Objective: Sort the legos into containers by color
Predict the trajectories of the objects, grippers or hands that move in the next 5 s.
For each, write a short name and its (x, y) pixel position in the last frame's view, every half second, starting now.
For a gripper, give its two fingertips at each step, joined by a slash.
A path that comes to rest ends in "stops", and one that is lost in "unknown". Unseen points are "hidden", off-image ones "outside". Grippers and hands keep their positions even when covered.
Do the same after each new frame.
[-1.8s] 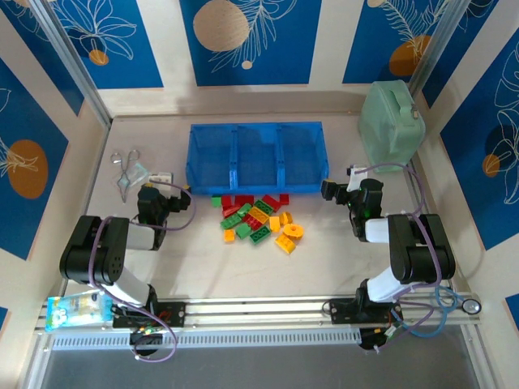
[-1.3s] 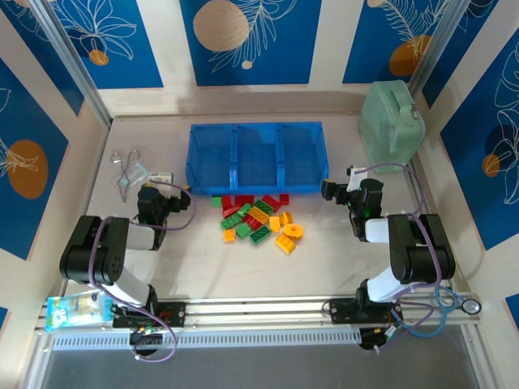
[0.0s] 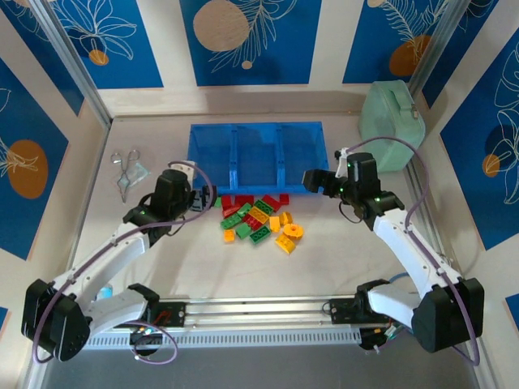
robot's left gripper: (186, 186)/(211, 189) (206, 207)/(224, 209) (202, 206)/(217, 206) (208, 200)/(222, 200) (211, 197)/(224, 197) (210, 198)/(223, 198) (213, 198)/(224, 198) (213, 198)/(224, 198) (211, 199)/(223, 199) (211, 202)/(219, 202) (208, 198)/(215, 198)
robot's right gripper: (309, 177)/(333, 180) (299, 189)/(319, 190) (297, 191)/(316, 192) (297, 192)/(316, 192) (297, 194)/(316, 194) (296, 194)/(315, 194) (296, 194)/(315, 194) (298, 192)/(317, 193) (315, 172)/(333, 179) (318, 179)/(334, 186) (317, 184)/(333, 192)

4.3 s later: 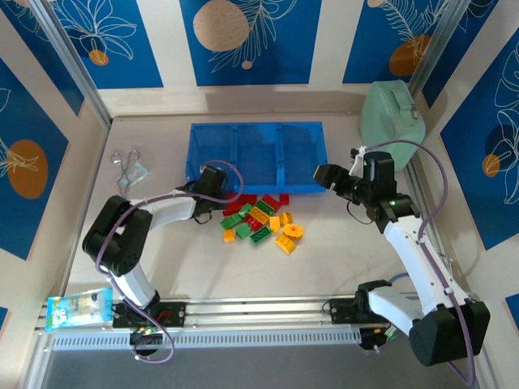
robot's left gripper: (213, 199)/(221, 199) (208, 202)/(216, 202) (213, 185)/(221, 185) (244, 155)/(252, 156) (253, 150)/(264, 152) (245, 153)/(263, 157) (211, 202)/(230, 204) (198, 219)/(216, 220) (196, 220)/(214, 220) stops
robot's right gripper: (318, 173)/(335, 181) (317, 182)/(333, 190) (316, 187)/(332, 195) (315, 190)/(331, 198) (313, 196)/(329, 202) (292, 213)/(313, 212) (264, 242)/(281, 234) (249, 247)/(270, 229) (252, 243)/(273, 225) (253, 244)/(272, 228) (255, 236)/(268, 226)

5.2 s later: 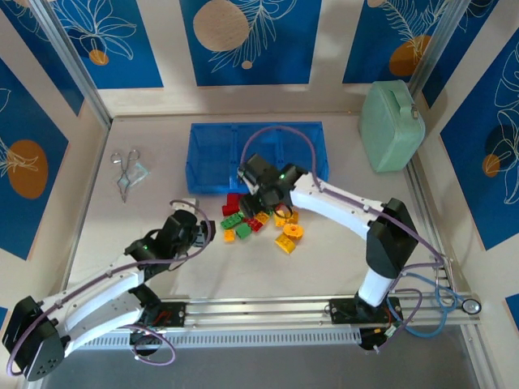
robot's left gripper: (192, 223)/(210, 223) (195, 235)/(212, 236) (195, 240)/(212, 241) (194, 240)/(212, 242) (199, 244)/(217, 247) (226, 227)/(245, 233) (236, 222)/(252, 229) (239, 228)/(251, 233) (244, 223)/(252, 227) (259, 165)/(267, 168) (254, 152)/(267, 157)
robot's right gripper: (250, 208)/(265, 199) (255, 169)/(269, 163) (254, 165)/(268, 158) (250, 165)/(270, 155) (253, 170)/(275, 160) (264, 206)/(286, 198) (289, 191)/(311, 188) (291, 195)/(313, 193) (296, 191)/(318, 190) (300, 204)/(323, 204) (297, 216)/(321, 217)

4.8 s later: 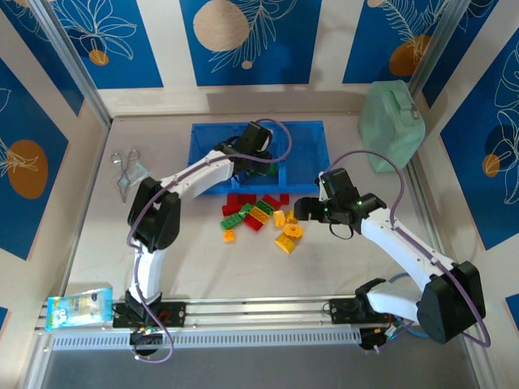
rounded yellow brick: (294, 231) (294, 231) (294, 231) (294, 231) hidden (255, 171) (224, 161) hidden (216, 146) stops
robot's left gripper: (257, 159)/(265, 162) (250, 151)/(266, 156) (229, 168)/(245, 173) (212, 196)/(228, 200) (204, 201)/(221, 204) (197, 217)/(214, 218) (194, 237)/(210, 237) (198, 243)/(213, 244) (212, 238)/(228, 240) (221, 236)/(236, 238) (227, 234)/(235, 236)
robot's right gripper: (300, 211)/(322, 212) (291, 225)/(317, 224) (283, 231)/(308, 226) (286, 234)/(304, 229) (292, 232)/(301, 229) (267, 191)/(276, 188) (223, 165)/(232, 161) (212, 168)/(224, 162) (220, 165)/(238, 156) (267, 177)/(286, 173) (280, 192)/(298, 191)

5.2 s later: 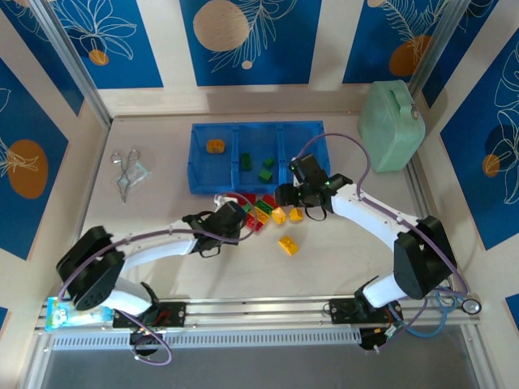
rectangular yellow brick: (288, 246) (288, 246) (288, 246) (288, 246) (288, 246) (288, 247) hidden hidden (218, 178) stops
robot's left gripper: (225, 228)/(233, 229) (215, 172)/(223, 172) (212, 159)/(226, 159) (203, 146)/(223, 146) (192, 177)/(212, 177) (182, 199)/(201, 198) (178, 221)/(196, 220) (172, 234)/(190, 231) (176, 236)/(193, 234) (197, 228)/(215, 228) (218, 217)/(235, 220)
robot's right gripper: (282, 197)/(299, 196) (283, 214)/(303, 212) (287, 236)/(308, 233) (286, 244)/(307, 240) (283, 248)/(301, 242) (279, 244)/(286, 241) (237, 189)/(245, 185) (214, 160)/(221, 156) (207, 161)/(224, 151) (220, 153)/(240, 143) (268, 177)/(289, 171)

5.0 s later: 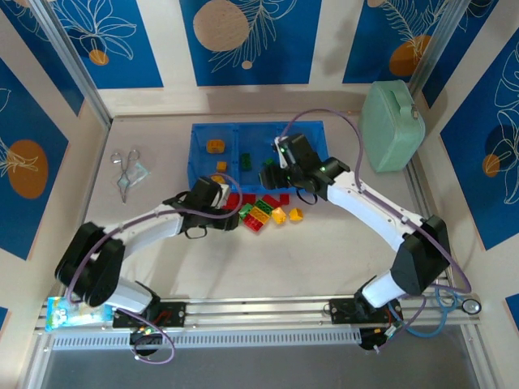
robot's left gripper: (218, 217)/(235, 220) (225, 219)/(240, 223) (233, 226)/(240, 230) (251, 179)/(259, 181) (259, 156)/(268, 159) (253, 154)/(269, 159) (232, 177)/(248, 183) (210, 217)/(226, 220) (204, 224)/(219, 226) (199, 235)/(213, 236) (195, 246)/(209, 247)
robot's right gripper: (268, 176)/(288, 171) (293, 192)/(313, 190) (296, 194)/(316, 193) (296, 196)/(315, 196) (304, 210)/(324, 211) (302, 213)/(322, 213) (280, 213)/(299, 209) (274, 216)/(290, 210) (277, 220)/(286, 216) (254, 181)/(263, 177) (219, 164)/(227, 160)

